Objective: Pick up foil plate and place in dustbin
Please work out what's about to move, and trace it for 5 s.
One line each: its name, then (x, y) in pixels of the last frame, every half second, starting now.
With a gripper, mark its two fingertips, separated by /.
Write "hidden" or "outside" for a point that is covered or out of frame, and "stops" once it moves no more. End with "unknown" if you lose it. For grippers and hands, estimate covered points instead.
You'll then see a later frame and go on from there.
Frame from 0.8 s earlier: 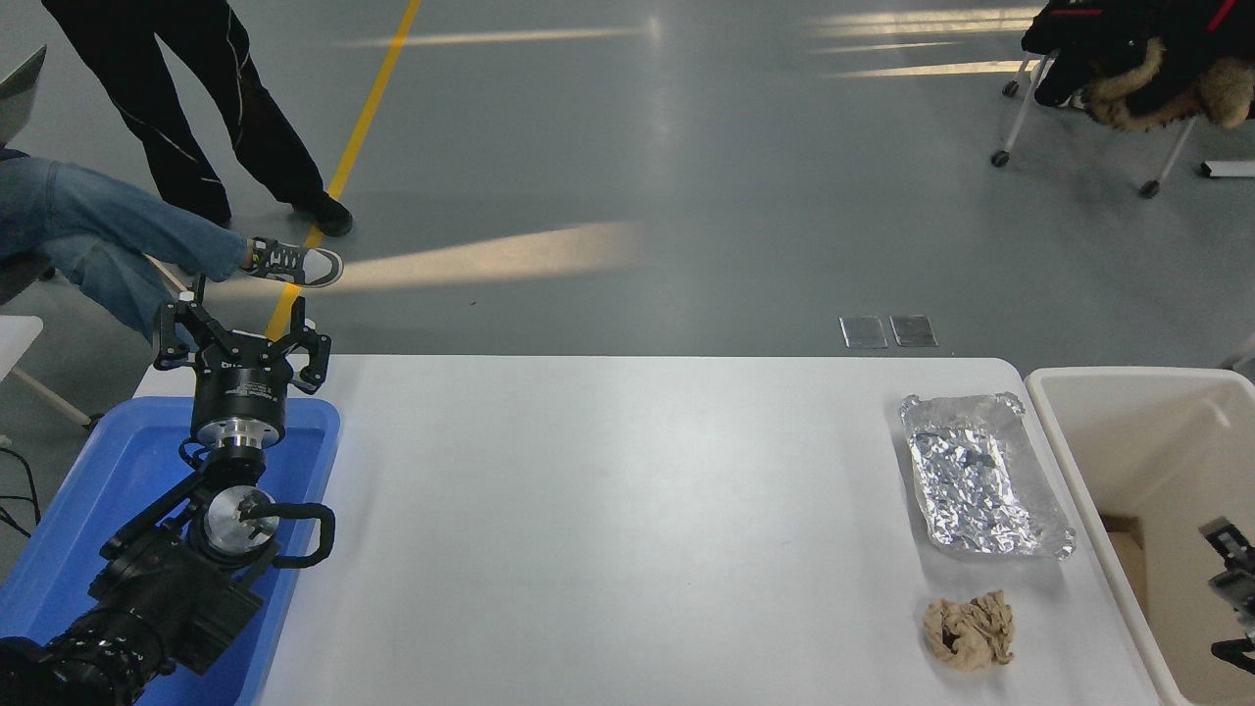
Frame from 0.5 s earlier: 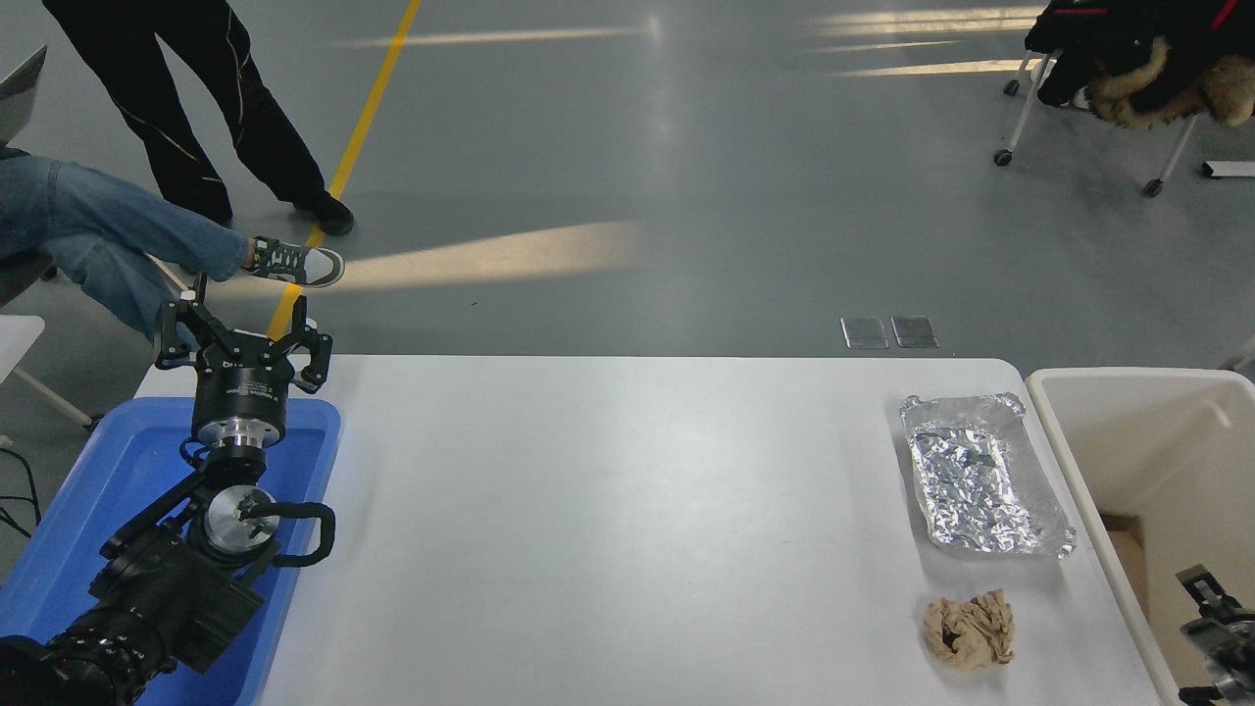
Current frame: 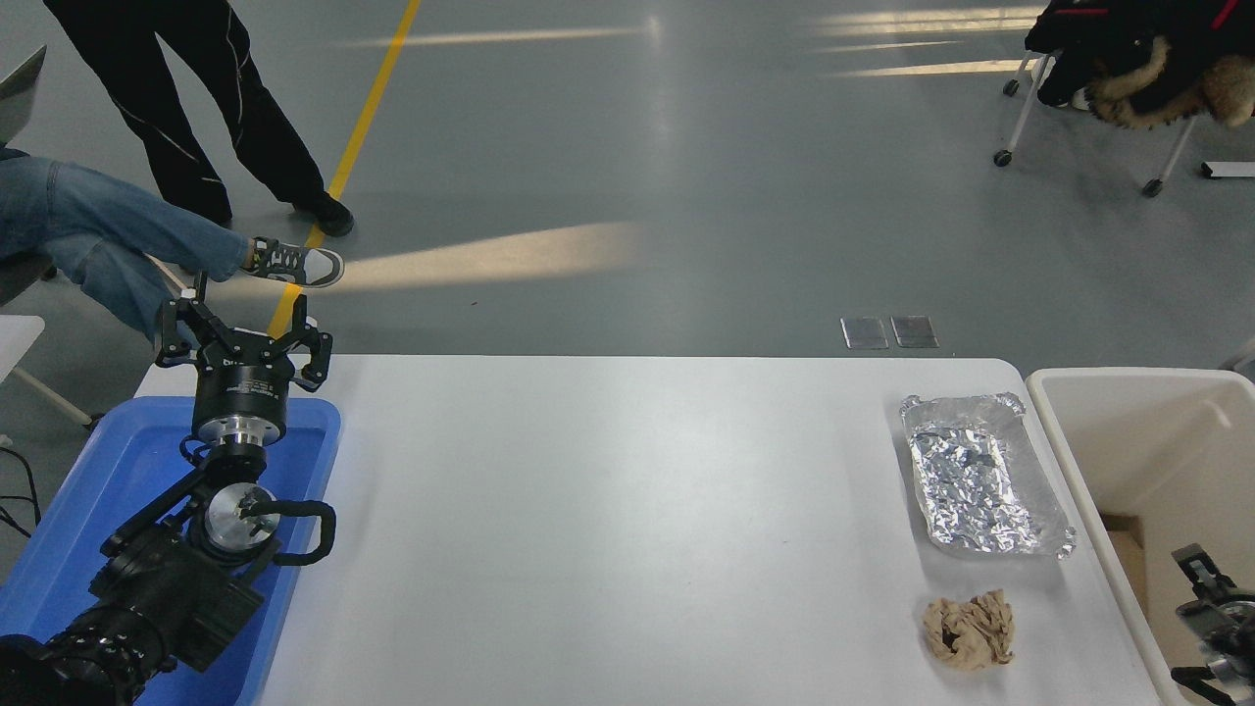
foil plate: (982, 475) (982, 475) (982, 475) (982, 475) (982, 475) (982, 475) (982, 475) (981, 475) (975, 476) (980, 465) (985, 414)
robot's right gripper: (1210, 580)/outside (1173, 465)/(1244, 533) (993, 337)/(1085, 378) (834, 307)/(952, 329) (828, 321)/(949, 330) (966, 374)/(1062, 394) (1001, 445)/(1079, 468) (992, 469)/(1064, 481) (1019, 488)/(1023, 488) (1034, 481)/(1034, 481) (1071, 414)/(1071, 414)

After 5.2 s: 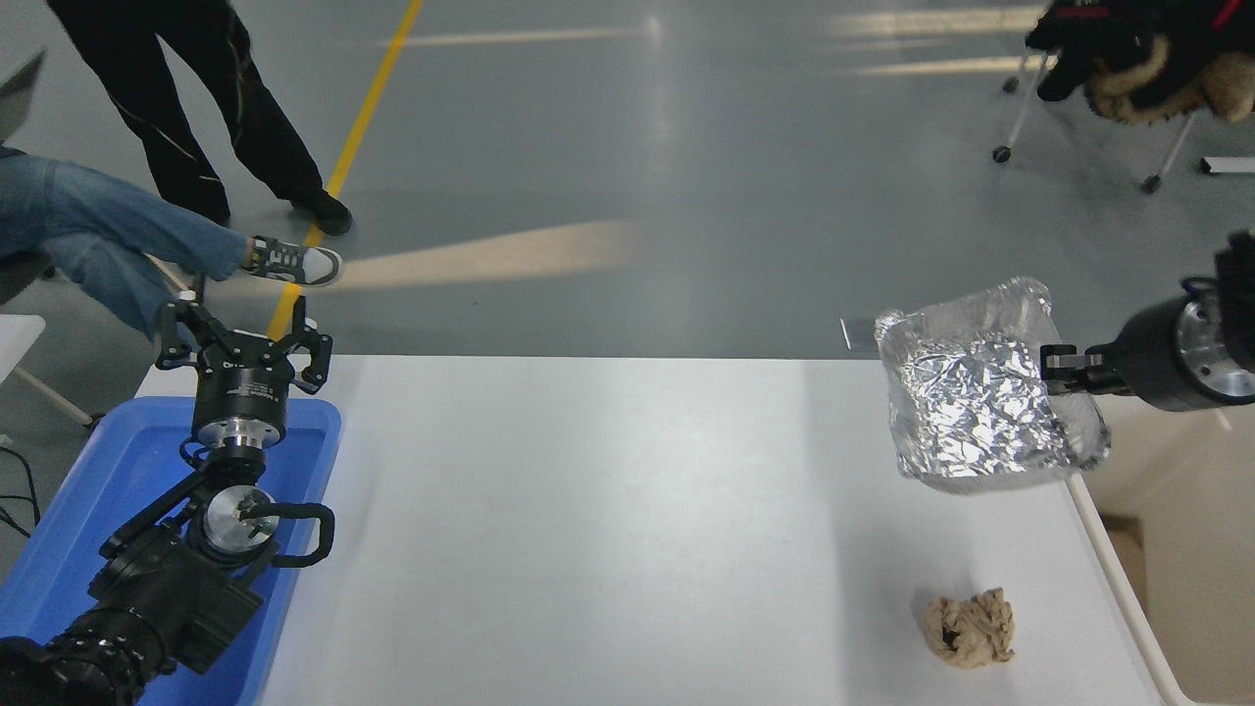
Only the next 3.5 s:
foil plate: (986, 386) (975, 317) (1063, 341) (1161, 415) (1179, 481) hidden hidden hidden
robot's right gripper: (1060, 384)/(1060, 384) (1053, 304)/(1053, 304) (1145, 345)/(1145, 345) (1241, 447)/(1241, 447) (1243, 526)/outside (1217, 495)/outside (1086, 420)/(1162, 471) (963, 353)/(1060, 388)

